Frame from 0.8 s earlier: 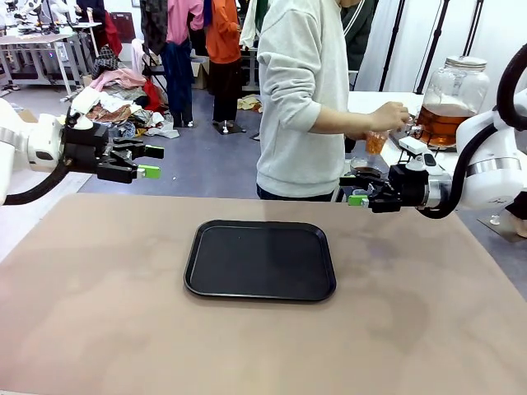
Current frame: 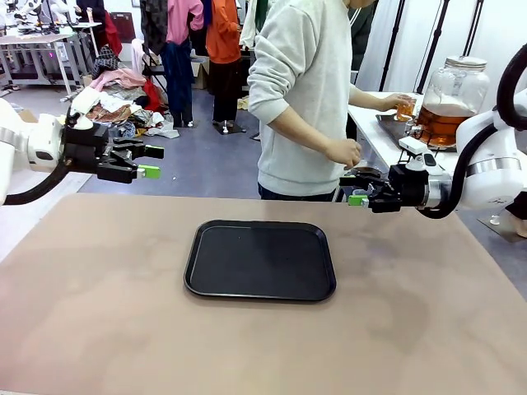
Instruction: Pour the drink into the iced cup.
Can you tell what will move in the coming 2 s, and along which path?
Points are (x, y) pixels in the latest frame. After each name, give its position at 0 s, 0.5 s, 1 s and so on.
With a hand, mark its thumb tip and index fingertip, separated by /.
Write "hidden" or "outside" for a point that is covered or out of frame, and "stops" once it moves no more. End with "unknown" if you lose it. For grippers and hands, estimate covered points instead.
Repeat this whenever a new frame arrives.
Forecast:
hand on the left: (360, 155)/(357, 162) (343, 171)/(338, 177) (301, 198)/(293, 202) stops
hand on the right: (409, 104)/(414, 100) (411, 114)/(416, 110) (393, 87)/(396, 84) (374, 129)/(378, 125) (356, 170)/(361, 166)

